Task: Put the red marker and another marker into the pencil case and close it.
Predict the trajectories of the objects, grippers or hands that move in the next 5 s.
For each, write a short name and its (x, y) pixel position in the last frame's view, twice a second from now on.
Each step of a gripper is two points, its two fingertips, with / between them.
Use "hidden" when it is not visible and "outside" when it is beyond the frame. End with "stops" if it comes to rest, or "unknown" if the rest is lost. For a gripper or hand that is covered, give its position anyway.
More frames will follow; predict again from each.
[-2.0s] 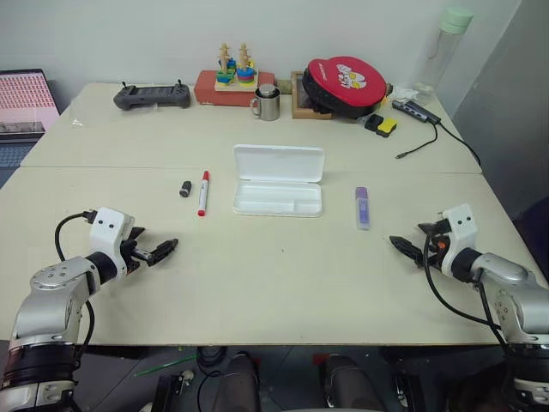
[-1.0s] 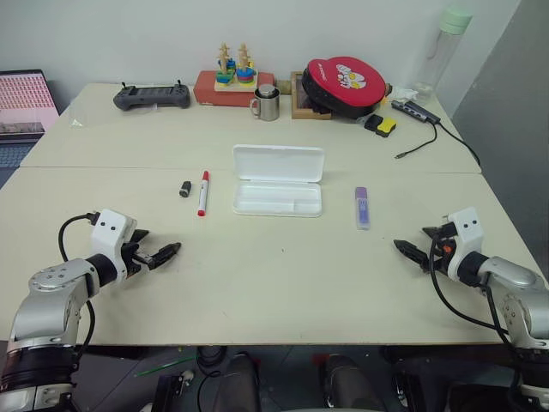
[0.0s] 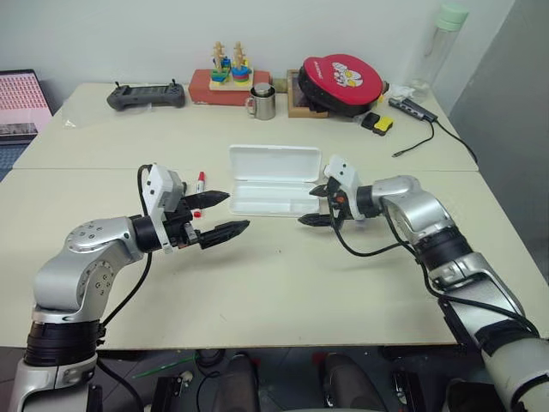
white pencil case: (275, 180) (275, 180) (277, 182) (272, 203) (268, 210) (271, 211) (273, 211) (274, 210) (273, 211) (272, 211) (267, 211)
red-capped white marker: (199, 194) (199, 194) (199, 194) (199, 194) (199, 194) (203, 193) (204, 193) (206, 192) (242, 181) (278, 170) (300, 180)
left gripper: (230, 195)/(250, 221) (226, 193)/(249, 219) (227, 192)/(249, 218) (214, 199)/(237, 224) (184, 211)/(212, 223) (172, 213)/(202, 217) (184, 208)/(211, 211) (196, 202)/(218, 204) (227, 189)/(243, 194) (258, 176)/(267, 184) (278, 181)/(283, 192)
right gripper: (298, 220)/(309, 192) (292, 233)/(299, 206) (291, 221)/(294, 212) (291, 240)/(293, 234) (279, 241)/(282, 222) (268, 215)/(277, 183) (269, 205)/(281, 171) (269, 196)/(284, 160) (296, 186)/(313, 150) (322, 177)/(343, 140) (337, 175)/(361, 139)

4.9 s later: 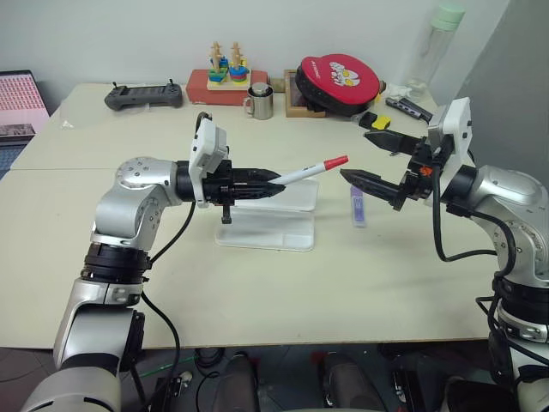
red-capped white marker: (303, 173) (287, 205) (279, 224) (276, 223) (280, 222) (277, 223) (270, 224) (277, 223) stops
flat purple marker: (358, 206) (360, 206) (360, 206) (359, 206) (362, 207) (355, 189) (310, 138) (257, 212) (247, 230) (249, 235) (250, 236)
left gripper: (280, 176)/(286, 187) (269, 200)/(271, 211) (267, 208)/(266, 226) (305, 180)/(311, 217) (316, 175)/(324, 210) (300, 171)/(311, 205) (239, 174)/(255, 201) (204, 213)/(221, 237) (200, 223)/(218, 247) (205, 219)/(224, 241) (172, 174)/(200, 177)
right gripper: (340, 171)/(364, 135) (327, 194)/(351, 158) (323, 203)/(346, 169) (353, 203)/(372, 191) (348, 215)/(377, 212) (351, 200)/(365, 196) (308, 157)/(324, 147) (264, 224)/(271, 210) (254, 239)/(260, 224) (250, 239)/(260, 213) (240, 196)/(256, 159)

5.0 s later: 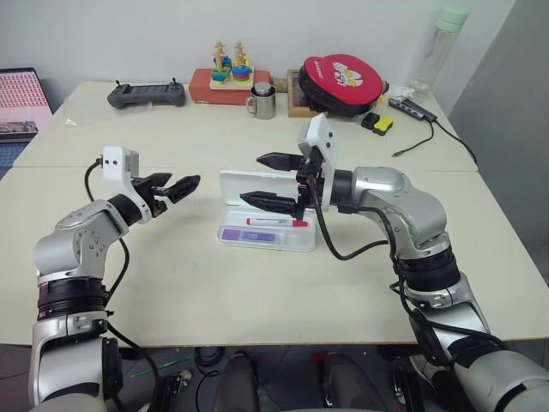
white pencil case: (269, 210) (274, 210) (274, 210) (271, 210) (269, 210) (271, 209) (273, 209) (274, 209) (267, 210) (268, 217) (269, 224)
small black sharpener: hidden (187, 186) (187, 186) (232, 201) (276, 215) (296, 229) (303, 234) (299, 236) (294, 236) hidden hidden
left gripper: (172, 174)/(200, 177) (178, 188)/(207, 191) (180, 187)/(199, 189) (226, 199)/(239, 204) (272, 210)/(280, 219) (293, 223)/(297, 233) (301, 227)/(305, 239) (302, 221)/(305, 248) (260, 188)/(274, 215) (240, 183)/(258, 208) (220, 178)/(241, 200)
right gripper: (240, 196)/(256, 159) (250, 191)/(271, 158) (252, 189)/(274, 155) (284, 203)/(306, 170) (316, 217)/(338, 184) (327, 225)/(350, 193) (324, 230)/(349, 199) (323, 230)/(348, 200) (324, 168)/(342, 148) (303, 190)/(316, 177) (283, 212)/(289, 205)

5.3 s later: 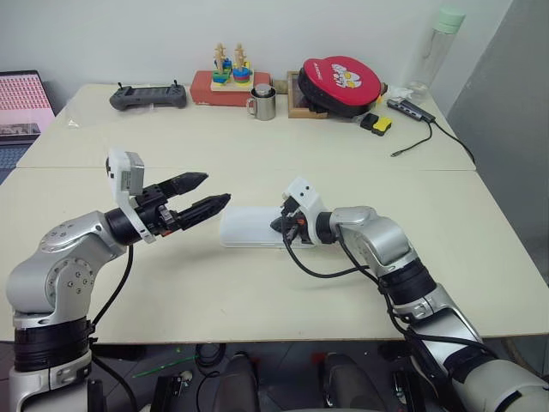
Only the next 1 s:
left gripper: (208, 175)/(231, 195) (188, 186)/(215, 198) (172, 194)/(203, 201)
right gripper: (270, 226)/(274, 221) (311, 211)/(323, 203) (342, 200)/(360, 190)

